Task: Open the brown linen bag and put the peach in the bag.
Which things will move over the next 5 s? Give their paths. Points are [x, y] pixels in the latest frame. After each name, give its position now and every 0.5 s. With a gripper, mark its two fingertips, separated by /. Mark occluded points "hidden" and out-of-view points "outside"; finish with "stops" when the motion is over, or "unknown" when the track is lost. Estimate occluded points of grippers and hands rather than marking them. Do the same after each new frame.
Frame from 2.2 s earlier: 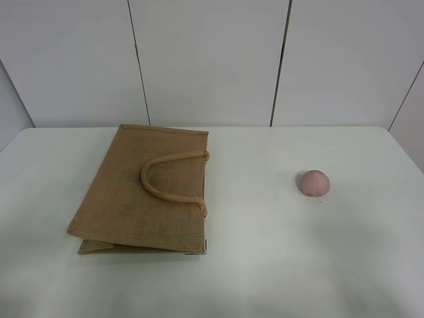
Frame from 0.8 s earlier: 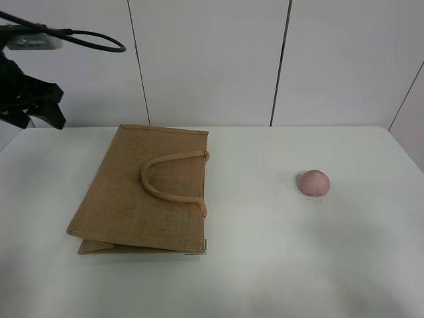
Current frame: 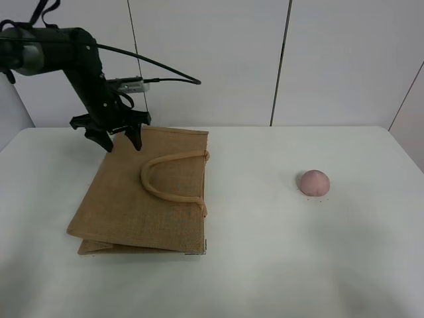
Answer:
brown linen bag: [148, 191] [148, 191] [148, 192] [148, 193] [148, 193] [148, 188] [150, 179] [155, 174] [161, 172] stops
left gripper: [109, 152]/[139, 150] [124, 165]/[153, 163] [130, 177]/[157, 176] [137, 184]/[155, 184] [140, 167]/[148, 167] [130, 114]/[138, 115] [120, 61]/[128, 62] [118, 45]/[126, 46] [119, 38]/[127, 39] stops
right gripper: outside outside outside outside outside outside outside outside outside [347, 167]/[403, 169] [303, 170]/[344, 166]

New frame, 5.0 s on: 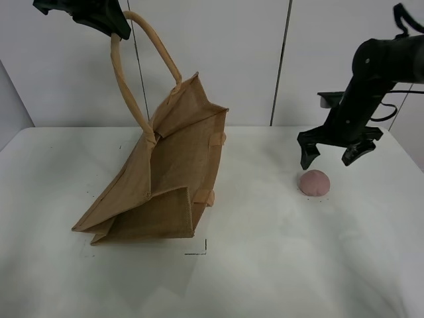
pink peach: [315, 183] [315, 183] [316, 182] [314, 159] [261, 135] [200, 133] [178, 160] [166, 156] [160, 163] [155, 171] [154, 170]
right gripper: [304, 170]/[346, 166] [295, 180]/[333, 176] [298, 185]/[325, 181] [306, 157]/[313, 154] [252, 132]/[258, 129] [189, 130]/[194, 126] [162, 162]/[167, 158] [152, 156]/[158, 155] [154, 159]/[163, 157] [172, 157]/[185, 148] [228, 153]/[266, 144]

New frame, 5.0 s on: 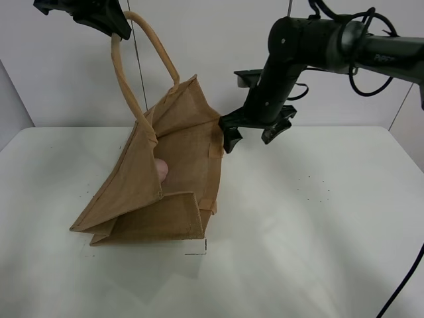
brown linen bag: [160, 174] [160, 174] [160, 174] [160, 174] [160, 174] [161, 177] [165, 187] [164, 192] stops
left gripper: [120, 38]/[128, 39] [120, 38]/[128, 39] [120, 38]/[128, 39] [120, 38]/[128, 39] [120, 38]/[128, 39] [125, 48]/[133, 50] [146, 101]/[154, 102] [163, 154]/[171, 155] [153, 161]/[174, 162] [121, 154]/[150, 154] [79, 146]/[110, 145]
right gripper: [228, 153]/[266, 144] [314, 139]/[355, 139] [332, 163]/[378, 164] [378, 243]/[423, 246] [405, 284]/[423, 288] outside outside outside outside outside outside

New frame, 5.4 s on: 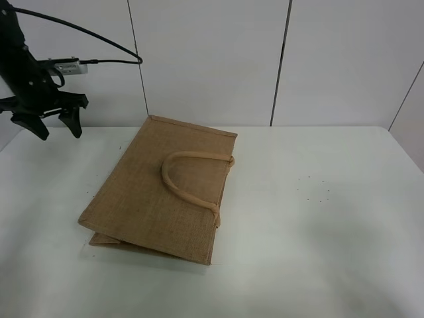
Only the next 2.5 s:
left gripper: [45, 140]/[78, 138] [0, 162]/[25, 160] outside outside outside outside

